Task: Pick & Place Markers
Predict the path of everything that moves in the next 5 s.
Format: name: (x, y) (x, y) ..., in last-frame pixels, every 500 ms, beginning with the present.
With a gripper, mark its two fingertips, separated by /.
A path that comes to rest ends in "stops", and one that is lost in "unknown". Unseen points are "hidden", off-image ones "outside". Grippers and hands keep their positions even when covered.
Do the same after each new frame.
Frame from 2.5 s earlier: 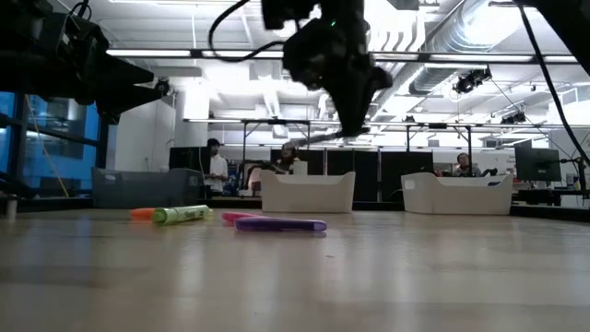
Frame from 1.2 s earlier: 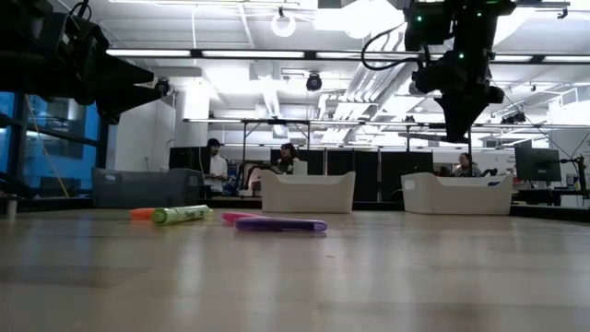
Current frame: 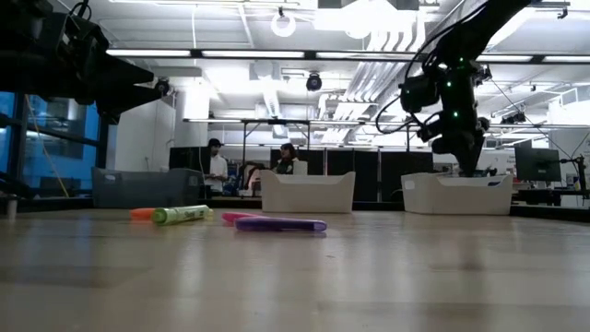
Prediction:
robot's right gripper: (471, 176)/(472, 175) (474, 180)/(474, 178) (476, 180)/(478, 177) (476, 167)/(478, 164) (459, 156)/(460, 157) (423, 137)/(419, 141) (353, 167)/(347, 172) (306, 202)/(301, 205) (305, 223)/(301, 222) (309, 256)/(307, 251) (318, 260)/(316, 256)

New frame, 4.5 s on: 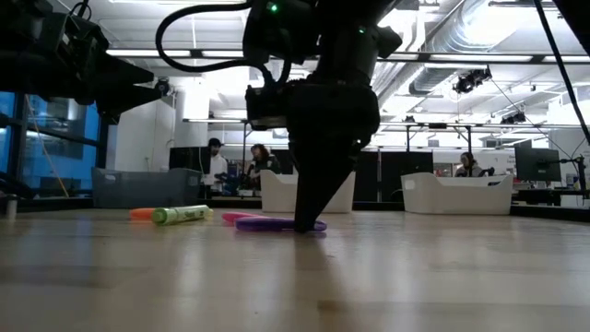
purple marker: (281, 224) (281, 224) (281, 196) (282, 166) (282, 137) hidden hidden hidden hidden hidden hidden
robot's left gripper: (161, 100)/(155, 83) (161, 100)/(155, 83) (161, 100)/(155, 83) (161, 100)/(155, 83) (161, 100)/(155, 83) (165, 75)/(161, 53) (160, 38)/(148, 10) (178, 24)/outside (226, 12)/outside (232, 6)/outside outside
robot's right gripper: (308, 254)/(307, 250) (317, 260)/(315, 256) (318, 258)/(318, 257) (315, 224)/(315, 224) (301, 146)/(301, 146) (287, 78)/(288, 79) (223, 15)/(224, 17) (217, 8)/(219, 10) (217, 7)/(219, 10) (218, 10)/(220, 13) (219, 12)/(221, 15)

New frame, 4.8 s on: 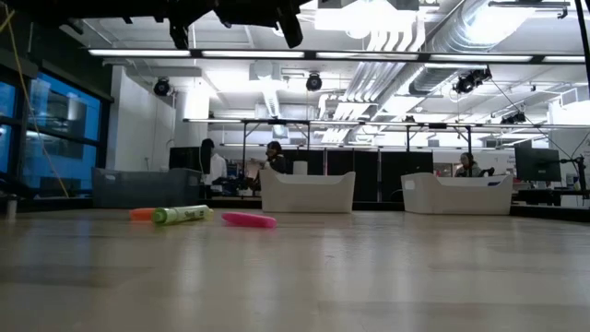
purple marker: hidden hidden (219, 7) (219, 11) (219, 13) (219, 26) (224, 58) (227, 91) (211, 122) (187, 146) (175, 154)
robot's left gripper: outside outside outside outside outside (231, 17)/(231, 13) (239, 52)/(241, 50) (237, 88)/(239, 87) (224, 123)/(228, 123) (186, 139)/(189, 139) (171, 151)/(175, 150)
robot's right gripper: (219, 11)/(220, 13) (220, 15)/(221, 17) (220, 15)/(221, 17) (219, 14)/(223, 21) (236, 19)/(243, 31) (323, 37)/(330, 44) (389, 66)/(394, 68) (428, 112)/(433, 116) (432, 118)/(435, 122) stops

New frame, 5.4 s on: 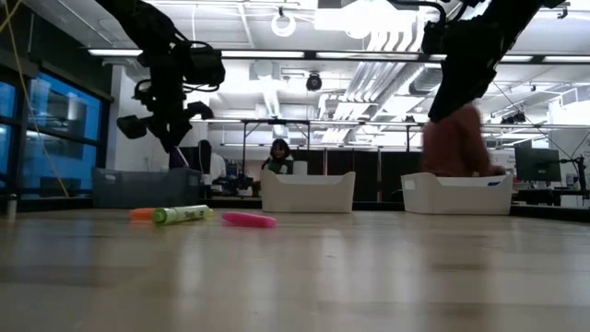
robot's left gripper: (168, 149)/(172, 148) (162, 160)/(166, 158) (160, 162)/(169, 157) (179, 159)/(190, 156) (194, 139)/(206, 137) (199, 145)/(211, 143) (185, 157)/(198, 156) (171, 176)/(185, 176) (162, 201)/(176, 202) (162, 212)/(175, 214) (167, 213)/(170, 214)

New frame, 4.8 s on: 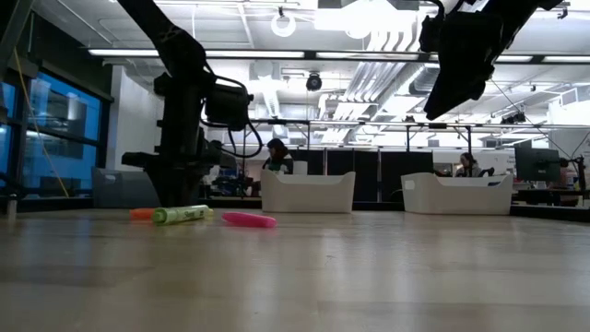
gray marker with dark cap: hidden hidden (192, 194) (231, 148) (287, 89) (303, 57) (307, 48) (307, 47) (306, 48) (305, 49) (312, 63)
robot's left gripper: (165, 213)/(173, 214) (166, 213)/(170, 214) (175, 195)/(179, 195) (219, 160)/(222, 159) (280, 101)/(282, 98) (301, 67)/(303, 63) (304, 62)/(305, 58) (304, 62)/(305, 57) (303, 62)/(305, 58) (303, 62)/(305, 58) (302, 67)/(307, 49)
robot's right gripper: (426, 114)/(428, 120) (426, 114)/(428, 120) (424, 113)/(426, 119) (395, 89)/(395, 100) (354, 65)/(354, 78) (340, 37)/(341, 52) (326, 27)/(326, 43) (300, 17)/(299, 34) (302, 36)/(302, 41) stops

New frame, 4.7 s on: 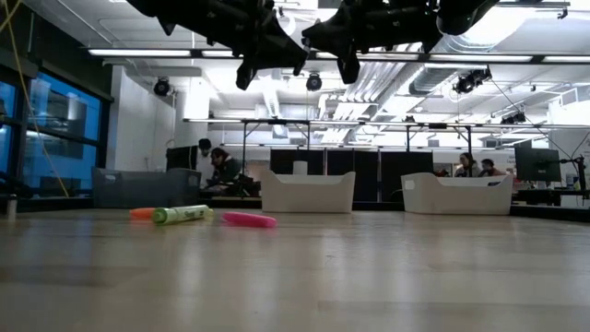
gray marker with dark cap: (305, 49) (317, 73) (344, 102) (394, 128) (432, 144) (447, 163) hidden hidden hidden hidden hidden
robot's left gripper: (303, 62)/(305, 57) (290, 84)/(298, 66) (257, 102)/(269, 89) (228, 105)/(241, 97) (234, 104)/(247, 94) (241, 100)/(253, 87) (241, 100)/(253, 87) (241, 100)/(253, 87) (237, 103)/(248, 90) (214, 118)/(227, 107) (175, 151)/(191, 147)
robot's right gripper: (303, 37)/(302, 38) (305, 46)/(305, 48) (324, 90)/(324, 91) (381, 119)/(381, 119) (423, 137)/(423, 137) (440, 161)/(440, 160) (448, 177)/(448, 176) (451, 179)/(451, 178) (448, 176)/(449, 174) (449, 151)/(451, 150) (419, 96)/(420, 103)

